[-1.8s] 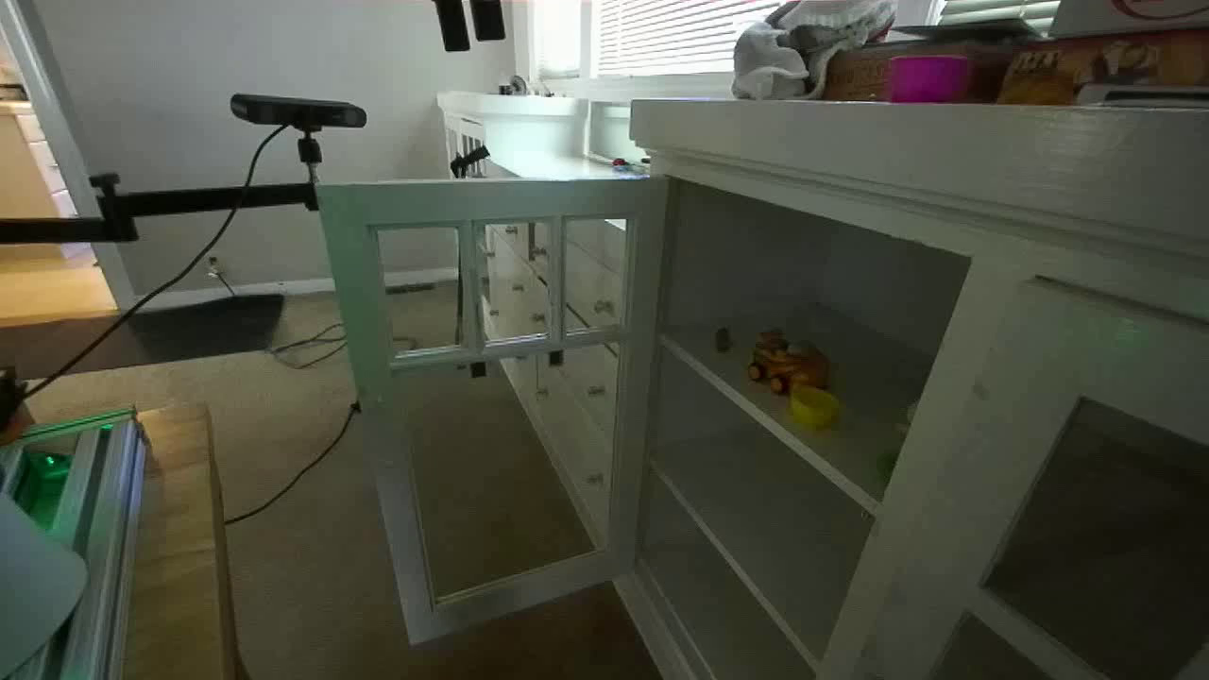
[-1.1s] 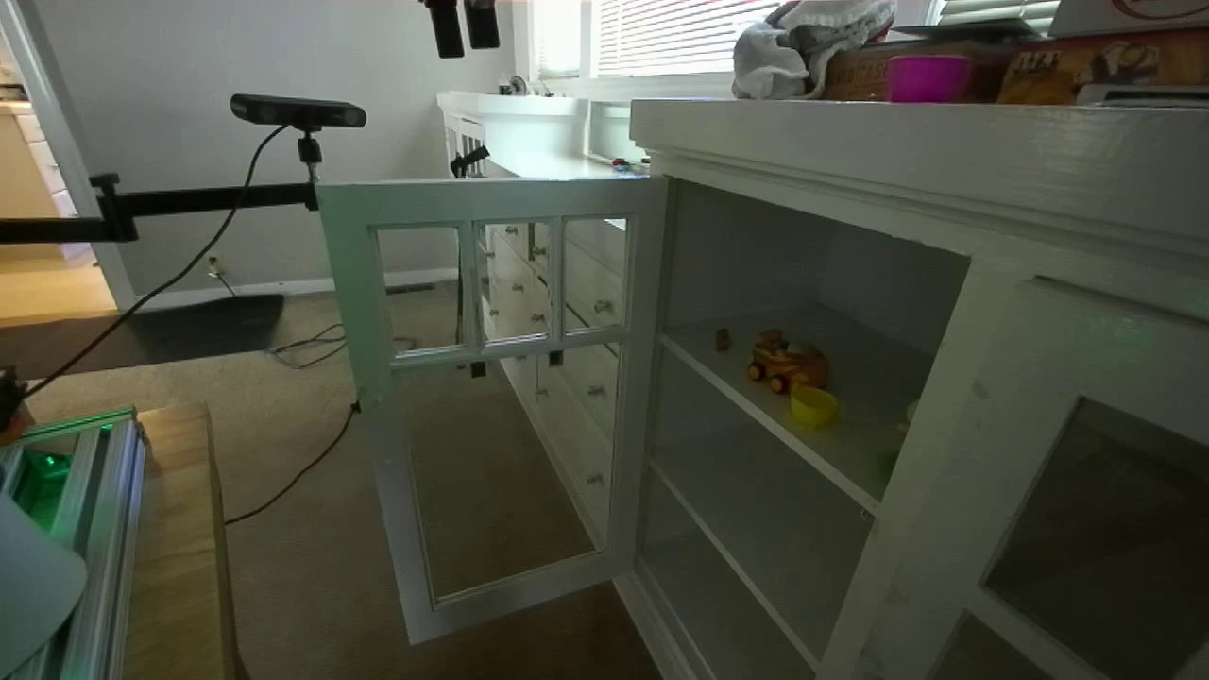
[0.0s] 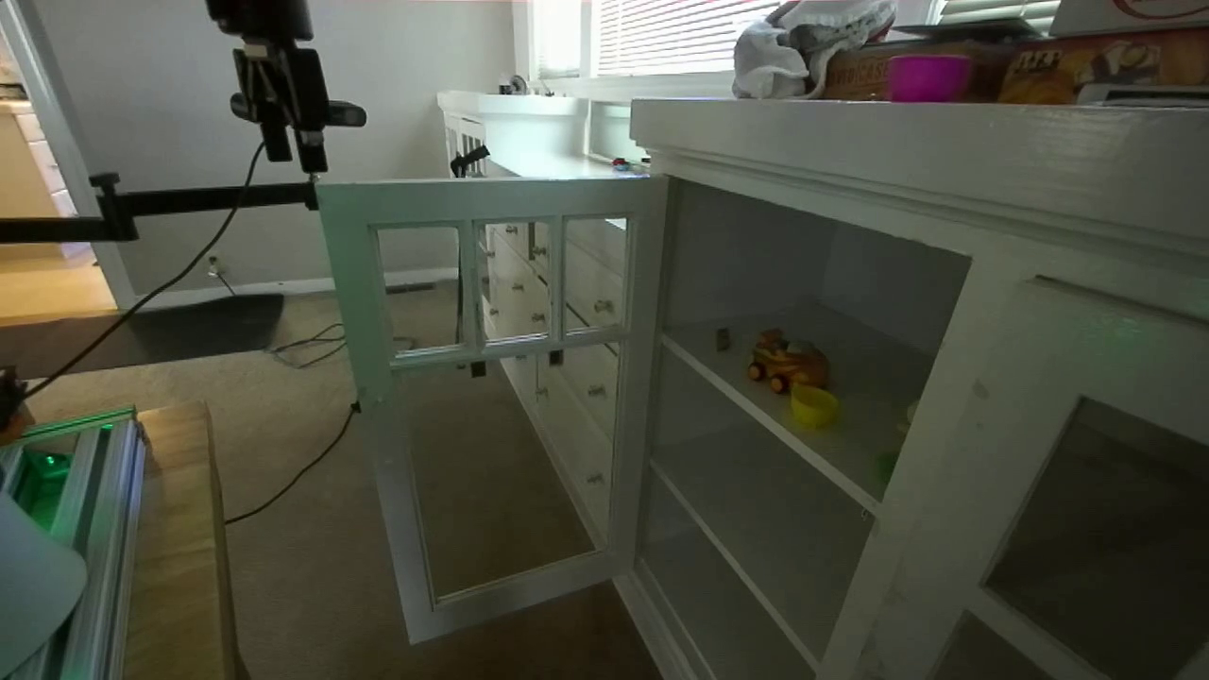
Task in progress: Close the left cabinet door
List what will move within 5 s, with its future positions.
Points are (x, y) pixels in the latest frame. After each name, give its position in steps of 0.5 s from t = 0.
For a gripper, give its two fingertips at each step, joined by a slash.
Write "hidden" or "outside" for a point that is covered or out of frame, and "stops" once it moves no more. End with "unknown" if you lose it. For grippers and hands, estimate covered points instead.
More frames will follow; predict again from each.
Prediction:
white glass-paned cabinet door: (504, 391) (504, 391) (504, 391) (504, 391) (504, 392) (504, 395) (504, 400) (509, 411) (518, 425) (532, 436) (553, 445)
gripper: (315, 173)/(283, 163) (313, 175)/(285, 163) (332, 183)/(304, 167) (346, 191)/(317, 174) (376, 196)/(339, 189) (400, 197)/(361, 199) (418, 196)/(378, 204) (453, 186)/(412, 201) (496, 194)/(451, 211) (525, 210)/(475, 227) (561, 205)/(506, 228)

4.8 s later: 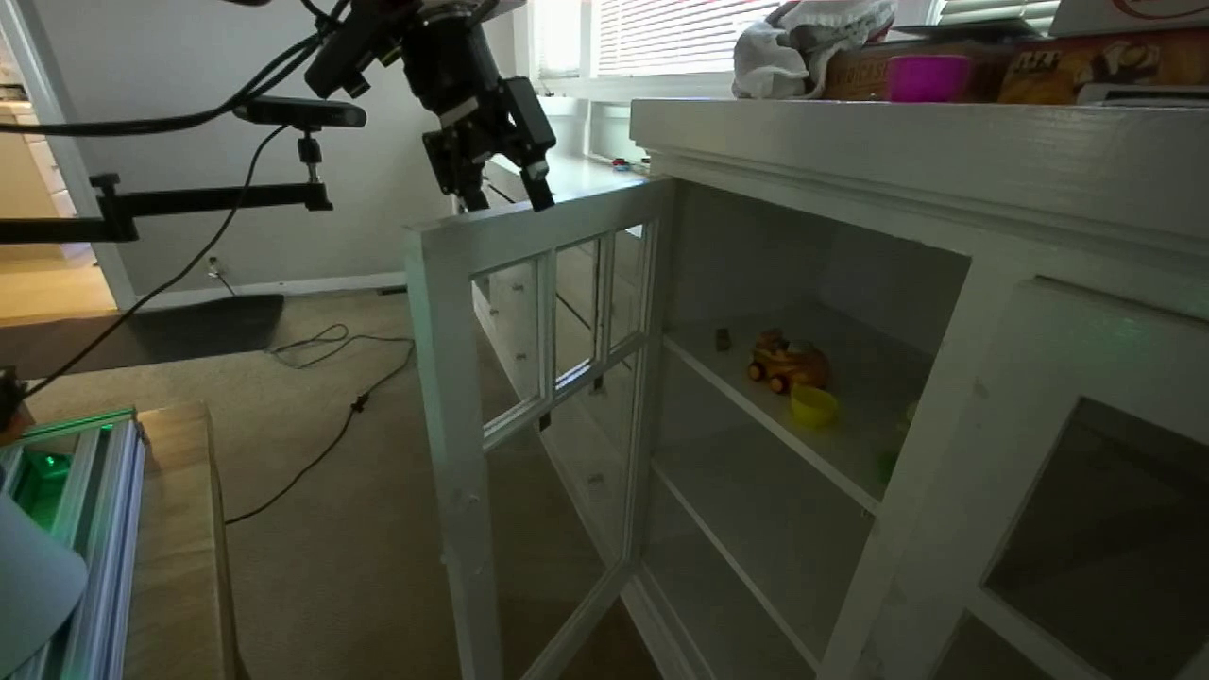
white glass-paned cabinet door: (542, 442) (570, 450) (599, 457) (638, 461) (682, 463) (721, 460) (732, 459) (738, 458) (753, 452) (769, 445) (777, 439)
gripper: (544, 209)/(491, 229) (593, 201)/(532, 232) (642, 215)/(576, 250) (693, 222)/(629, 254) (742, 226)/(681, 254) (785, 225)/(723, 256) (791, 262)/(735, 274) (775, 299)/(732, 293) (805, 281)/(756, 272) (844, 272)/(788, 265) (865, 270)/(801, 264)

